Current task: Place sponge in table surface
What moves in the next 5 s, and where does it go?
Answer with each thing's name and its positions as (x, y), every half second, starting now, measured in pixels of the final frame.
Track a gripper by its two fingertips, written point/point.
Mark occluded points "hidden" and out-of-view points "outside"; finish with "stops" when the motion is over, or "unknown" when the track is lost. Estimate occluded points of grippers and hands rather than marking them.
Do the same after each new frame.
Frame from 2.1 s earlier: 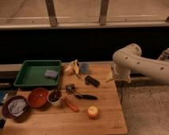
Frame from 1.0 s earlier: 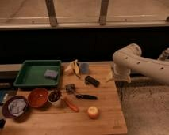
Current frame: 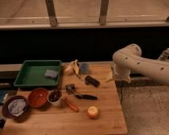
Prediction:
robot's right gripper: (106, 81)/(125, 81) (97, 81)/(115, 76) (81, 75)/(97, 69) (69, 73)/(86, 66) (69, 73)/(86, 66) (63, 70)/(78, 62) (50, 66)/(64, 57) (50, 67)/(65, 58) (50, 69)/(64, 60) (42, 67)/(54, 58) (42, 67)/(53, 58)

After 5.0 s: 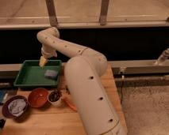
blue sponge: (51, 74) (51, 74) (51, 74) (51, 74) (51, 74) (51, 74) (51, 74) (51, 76) (50, 77) (51, 74) (52, 67)
robot's right gripper: (42, 67)/(53, 58) (43, 73)/(54, 62) (42, 73)/(53, 63) (43, 74)/(53, 65) (42, 74)/(53, 65) (43, 78)/(53, 69) (42, 81)/(51, 73) (44, 79)/(48, 75) (46, 78)/(47, 77) (46, 77)/(47, 77) (46, 68)/(47, 67)

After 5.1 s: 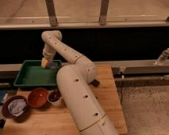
blue sponge: (52, 65) (57, 62) (69, 68) (74, 71) (77, 75) (80, 81) (85, 84) (86, 84) (93, 83) (102, 82) (106, 83)
robot's right gripper: (46, 65)/(47, 65) (53, 62)/(54, 61) (66, 66)/(67, 66) (72, 70)/(72, 70) (72, 71)/(73, 71) (77, 79)/(78, 79) (82, 82)/(83, 82) (83, 82)/(84, 82) (90, 79)/(91, 79) (101, 79)/(102, 79) (106, 82)/(108, 82)

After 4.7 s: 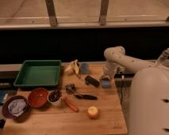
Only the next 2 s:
blue sponge: (105, 83) (107, 84) (102, 85) (104, 88) (105, 92)
robot's right gripper: (105, 81)/(106, 81) (104, 81)/(110, 82) (94, 82)/(109, 83) (97, 82)/(113, 84) (99, 81)/(115, 84)

